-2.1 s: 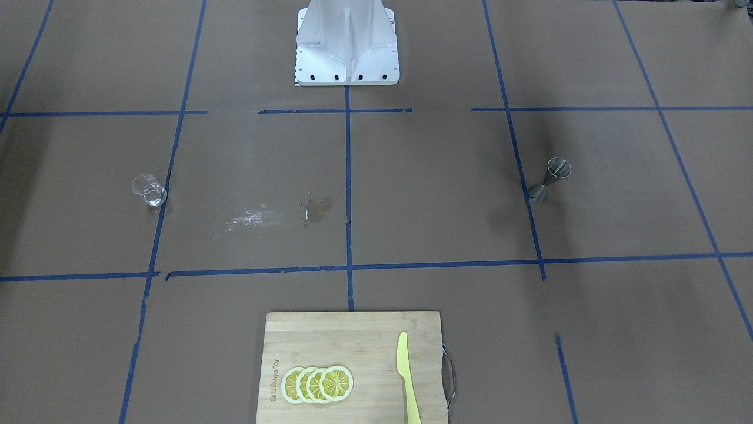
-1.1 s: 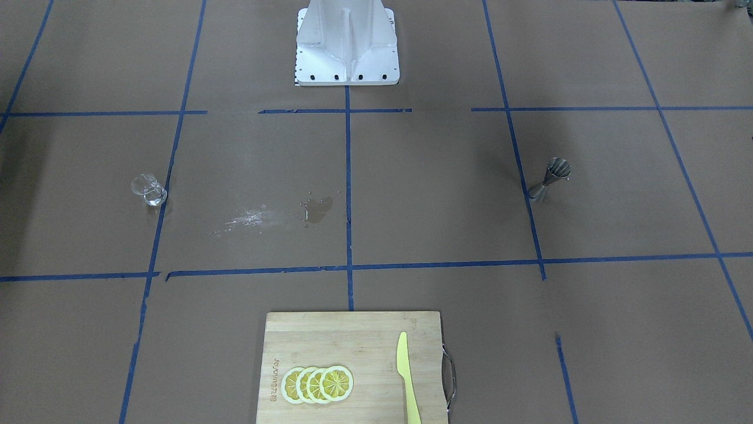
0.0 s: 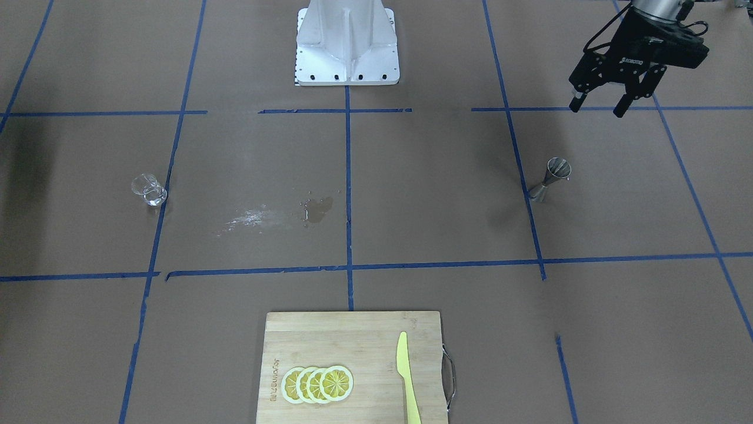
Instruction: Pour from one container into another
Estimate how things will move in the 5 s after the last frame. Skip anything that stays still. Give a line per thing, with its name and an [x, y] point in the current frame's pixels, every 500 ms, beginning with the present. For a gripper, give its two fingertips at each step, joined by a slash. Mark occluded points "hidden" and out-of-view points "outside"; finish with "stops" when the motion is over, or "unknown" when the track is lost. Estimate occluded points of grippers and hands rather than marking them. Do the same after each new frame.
robot's left gripper: [615, 117]/[574, 112] [587, 122]/[548, 121] [571, 124]/[534, 130] [553, 151]/[516, 161] [567, 162]/[530, 173] [565, 166]/[529, 177] [556, 174]/[520, 185] [558, 178]/[525, 188] [559, 180]/[529, 190] [565, 184]/[536, 194] [563, 188]/[541, 196]
robot's right gripper: outside outside outside outside [7, 138]/outside [26, 134]/outside [38, 123]/outside [68, 108]/[18, 118] [82, 105]/[32, 116] stops

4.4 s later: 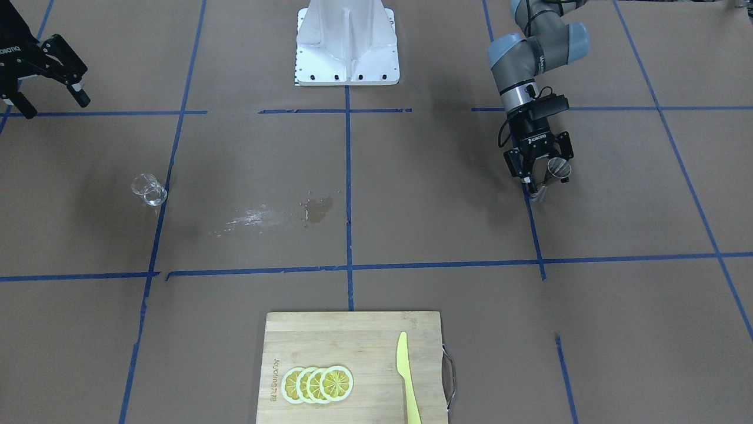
steel double-cone jigger: [549, 179] [550, 178] [550, 176] [542, 172] [528, 168] [519, 168] [510, 168] [504, 169] stops
robot's left gripper: [565, 183]/[536, 193] [564, 187]/[540, 196] [556, 192]/[548, 194] [547, 187]/[537, 189] [524, 186]/[513, 187] [512, 184]/[501, 185] [505, 187]/[495, 187] stops
robot's right gripper: [85, 105]/[35, 116] [86, 105]/[36, 116] [86, 105]/[37, 116] [93, 107]/[43, 118] [123, 120]/[74, 126] [143, 140]/[96, 145] [153, 163]/[107, 167] [170, 178]/[125, 180] [171, 184]/[127, 186] [169, 186]/[125, 187] [176, 192]/[132, 194]

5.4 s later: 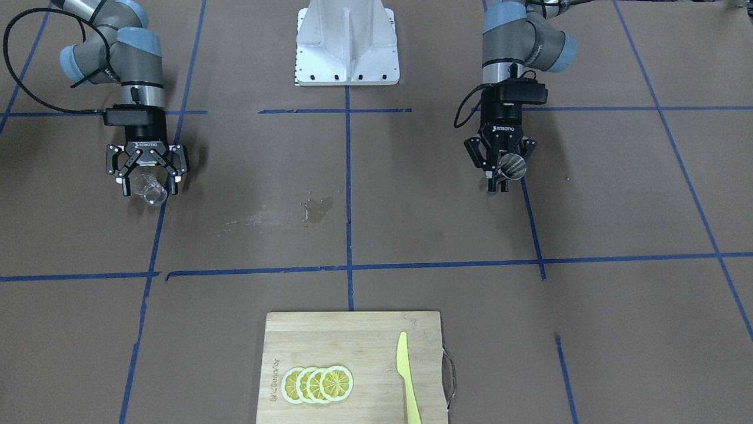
steel double-cone jigger: [502, 173] [502, 174] [501, 174] [501, 174] [495, 172] [453, 167] [411, 162] [384, 156] [359, 150] [344, 146] [341, 147]
small clear glass cup: [148, 190] [149, 189] [149, 189] [150, 188] [151, 188] [155, 185] [158, 182] [193, 171] [231, 160] [258, 149] [269, 139]
robot's left gripper: [503, 192]/[493, 192] [502, 193]/[492, 192] [502, 193]/[492, 192] [501, 192]/[492, 192] [499, 192]/[489, 191] [469, 191]/[458, 190] [416, 184]/[405, 182] [367, 167]/[358, 163] [344, 159]/[336, 154] [346, 169]/[338, 163] [344, 170]/[336, 164]
robot's right gripper: [174, 196]/[129, 197] [172, 199]/[130, 200] [170, 200]/[134, 201] [166, 202]/[138, 203] [163, 203]/[138, 205] [159, 201]/[132, 206] [176, 194]/[148, 201] [228, 185]/[201, 194] [268, 169]/[244, 180] [276, 151]/[254, 163] [291, 138]/[274, 150]

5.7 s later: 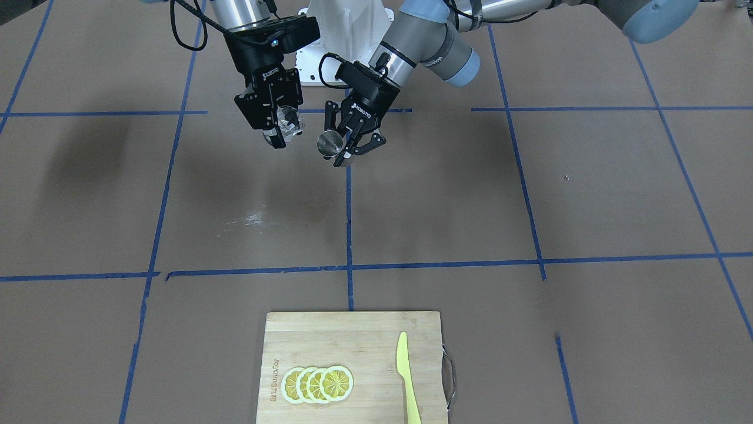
small clear glass cup: [285, 125] [288, 126] [291, 132] [293, 138] [294, 140] [295, 142] [295, 143] [297, 141] [299, 139] [303, 137] [306, 135]
robot's right gripper: [297, 135]/[283, 146] [300, 136]/[286, 147] [296, 143]/[283, 154] [304, 149]/[293, 160] [301, 152]/[292, 162] [305, 150]/[297, 158] [305, 148]/[300, 155] [301, 150]/[300, 155] [306, 146]/[306, 151] stops

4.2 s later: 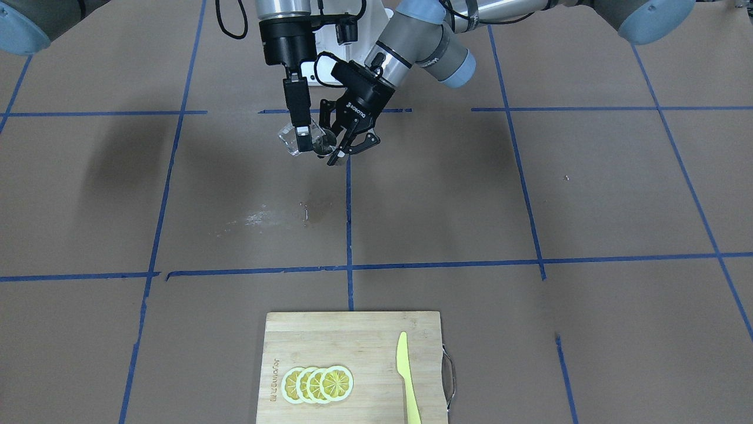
steel double-cone jigger: [328, 146] [329, 147] [330, 148] [331, 148] [331, 148] [331, 148] [331, 148] [339, 154] [349, 160] [396, 163] [462, 166]
small clear glass cup: [300, 138] [304, 136] [308, 134] [310, 133] [311, 132] [307, 134] [298, 136] [274, 141] [248, 146] [211, 148] [169, 149]
robot's left gripper: [328, 164]/[321, 158] [329, 164]/[321, 158] [329, 166]/[322, 160] [329, 166]/[322, 160] [329, 166]/[321, 160] [328, 165]/[321, 159] [328, 165]/[321, 159] [330, 168]/[322, 162] [340, 176]/[332, 170] [387, 182]/[377, 176] [457, 184]/[448, 179]
robot's right gripper: [306, 146]/[306, 150] [305, 146]/[307, 149] [308, 143]/[312, 146] [313, 140]/[317, 141] [316, 138]/[318, 140] [318, 139]/[316, 141] [311, 146]/[302, 150] [299, 155]/[280, 163] [274, 159]/[247, 170] [228, 159]/[198, 168] [175, 155]/[146, 159]

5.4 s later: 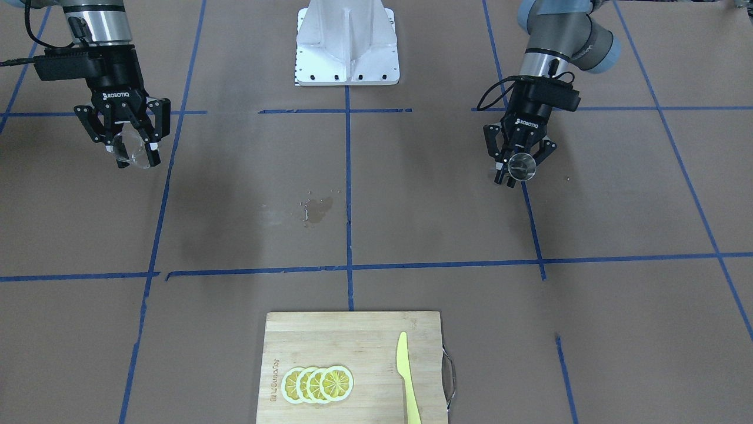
steel double-cone jigger: [514, 168] [556, 168] [595, 166] [584, 161] [574, 164] [568, 168] [562, 170] [557, 173] stops
small clear glass cup: [135, 150] [123, 164] [113, 177] [120, 178] stops
robot's left gripper: [507, 187]/[497, 184] [561, 192]/[551, 191] [597, 185]/[587, 186] [586, 177]/[576, 178] [577, 183]/[568, 183] [569, 188]/[560, 189] [563, 189]/[554, 190] [562, 189]/[552, 190] [558, 188]/[547, 189] [557, 187]/[542, 188] [563, 182]/[531, 184]
robot's right gripper: [154, 165]/[127, 167] [126, 189]/[100, 191] [127, 194]/[101, 195] [135, 195]/[110, 196] stops

